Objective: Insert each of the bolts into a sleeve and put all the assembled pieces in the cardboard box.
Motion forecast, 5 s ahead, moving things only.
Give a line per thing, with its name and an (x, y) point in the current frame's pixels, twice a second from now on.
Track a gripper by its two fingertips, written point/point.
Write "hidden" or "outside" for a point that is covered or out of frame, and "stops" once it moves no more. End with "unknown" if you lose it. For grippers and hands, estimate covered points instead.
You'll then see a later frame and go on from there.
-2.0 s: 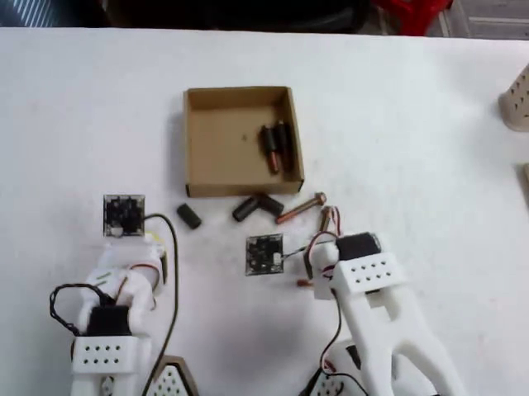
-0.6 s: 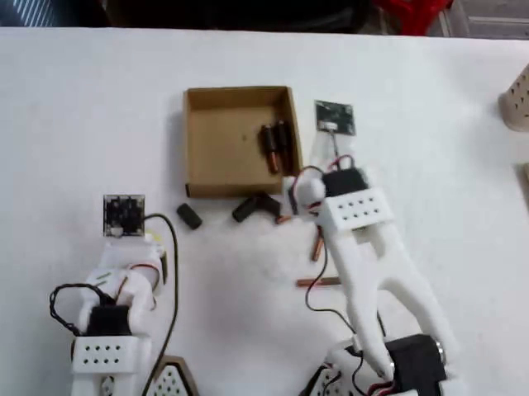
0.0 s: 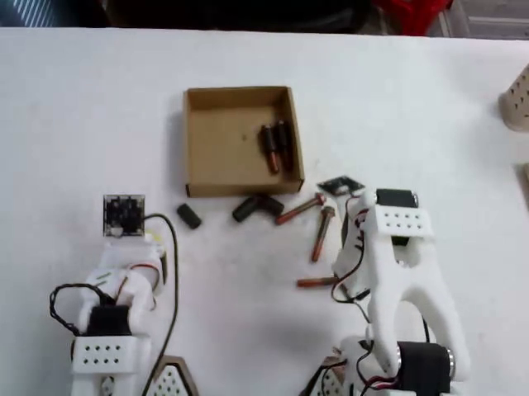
copper bolt: (326, 280) (326, 278) (322, 265) (318, 251) (316, 246) hidden (316, 246) stops
copper bolt: (322, 233) (322, 233) (317, 232) (311, 231) (308, 230) (308, 230) hidden hidden (308, 230) stops
black sleeve: (246, 209) (246, 209) (246, 209) (246, 209) (246, 209) hidden hidden hidden (246, 209) (255, 219) (251, 219)
right gripper: (350, 279)/(359, 274) (347, 279)/(356, 274) (339, 255)/(348, 251) (331, 232)/(340, 228) (292, 222)/(304, 219) (251, 219)/(271, 219) (237, 214)/(259, 215) (235, 213)/(258, 215) (231, 207)/(255, 210) (243, 212)/(265, 215) (243, 215)/(260, 217)

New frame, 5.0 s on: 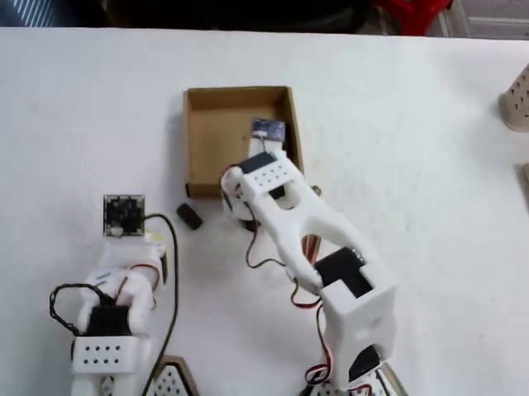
copper bolt: (316, 246) (316, 246) (316, 246) (316, 246) (316, 246) (316, 246) (316, 246) (316, 245) (316, 245) (299, 247) (286, 248)
left gripper: (141, 241)/(149, 239) (141, 241)/(149, 239) (141, 241)/(149, 239) (179, 229)/(186, 230) (263, 229)/(269, 233) (290, 231)/(305, 244) (312, 233)/(333, 252) (312, 232)/(329, 246) (312, 230)/(325, 240) (299, 230)/(309, 237) (273, 218)/(283, 224)
right gripper: (243, 215)/(260, 217) (283, 229)/(300, 229) (323, 242)/(340, 240) (365, 250)/(381, 252) (403, 257)/(418, 262) (416, 262)/(431, 267) (427, 265)/(441, 271) (427, 265)/(441, 271) (427, 265)/(441, 271) (423, 263)/(438, 270) (407, 259)/(423, 263)

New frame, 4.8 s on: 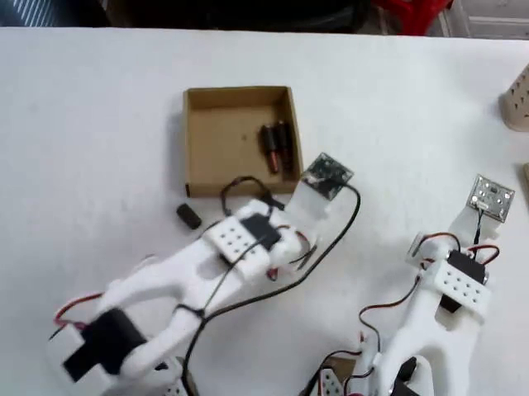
copper bolt: (286, 248) hidden (135, 212) (135, 212) (135, 212) (143, 197) (158, 173) (178, 159) (201, 151) (225, 143) (231, 152)
black sleeve: hidden hidden hidden (258, 217) (244, 201) (237, 196) (234, 198) (233, 199) (233, 199) (233, 199) hidden
left gripper: (288, 230)/(298, 236) (231, 205)/(242, 209) (129, 202)/(140, 201) (128, 202)/(140, 200) (128, 202)/(140, 200) (137, 190)/(150, 189) (151, 168)/(166, 169) (171, 155)/(187, 156) (194, 147)/(212, 149) (217, 139)/(236, 142) (223, 148)/(241, 150)
right gripper: (421, 262)/(436, 268) (384, 253)/(400, 255) (324, 240)/(340, 237) (252, 217)/(266, 210) (237, 202)/(252, 194) (229, 198)/(245, 190) (226, 201)/(242, 193) stops

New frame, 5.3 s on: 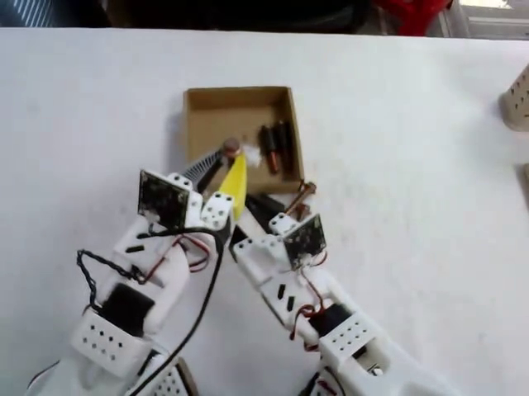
copper bolt: (232, 155) (235, 162) (237, 163) (238, 163) (239, 160) (239, 158) (239, 159) (238, 163) (239, 164) (240, 166) (243, 173)
left gripper: (225, 151)/(241, 154) (227, 158)/(244, 163) (229, 159)/(246, 163) (231, 160)/(248, 163) (231, 157)/(248, 161) (231, 154)/(249, 158) (231, 155)/(249, 159) (231, 160)/(249, 164) (231, 161)/(249, 165) (232, 162)/(250, 166) (236, 169)/(254, 175)

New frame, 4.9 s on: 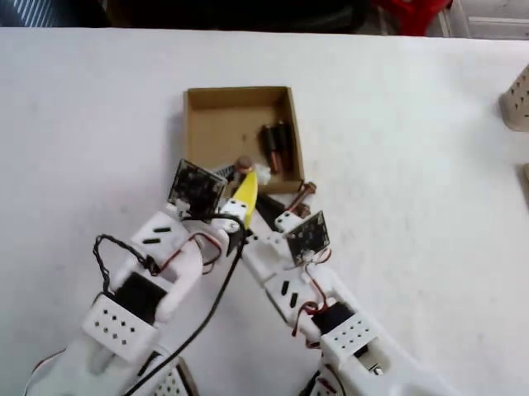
copper bolt: (244, 171) (242, 180) (240, 188) (240, 195) (245, 194) (249, 192) (267, 190) (286, 191) hidden (256, 148) (257, 148)
black sleeve: hidden hidden hidden (240, 203) (244, 201) (249, 200) (266, 196) (285, 194) hidden hidden hidden
left gripper: (236, 167)/(253, 172) (234, 177)/(258, 187) (232, 187)/(264, 202) (221, 195)/(255, 212) (171, 192)/(193, 201) (121, 189)/(131, 190) (128, 219)/(136, 219) (151, 246)/(159, 247) stops
right gripper: (235, 200)/(251, 191) (233, 201)/(250, 193) (232, 202)/(248, 194) (231, 203)/(248, 195) (236, 202)/(253, 194) (240, 201)/(258, 194) (257, 195)/(275, 189) (275, 187)/(292, 183) (264, 158)/(281, 154) (251, 146)/(268, 141) (246, 146)/(262, 141)

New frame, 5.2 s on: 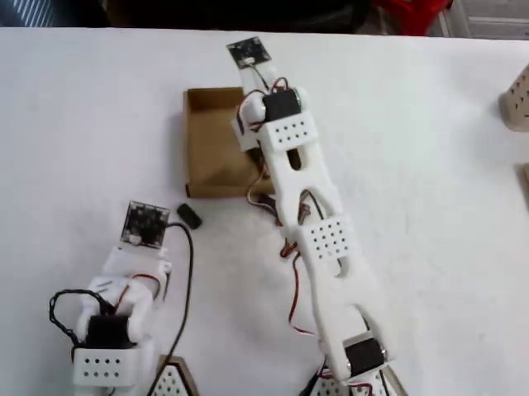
copper bolt: (257, 148) (258, 153) hidden (257, 153) (250, 155) stops
left gripper: (149, 247)/(156, 247) (149, 247)/(156, 247) (149, 247)/(156, 247) (149, 247)/(156, 247) (149, 247)/(156, 247) (149, 247)/(156, 247) (149, 247)/(156, 247) (149, 247)/(156, 247) (149, 247)/(156, 247) (149, 244)/(157, 245) (175, 232)/(182, 234)
right gripper: (246, 146)/(262, 141) (250, 149)/(271, 141) (261, 215)/(278, 201) (263, 217)/(277, 200) (264, 210)/(277, 192) (268, 213)/(275, 194) (271, 215)/(275, 199) (271, 212)/(275, 197) (286, 216)/(295, 204) (329, 235)/(343, 230) (361, 241)/(377, 239)

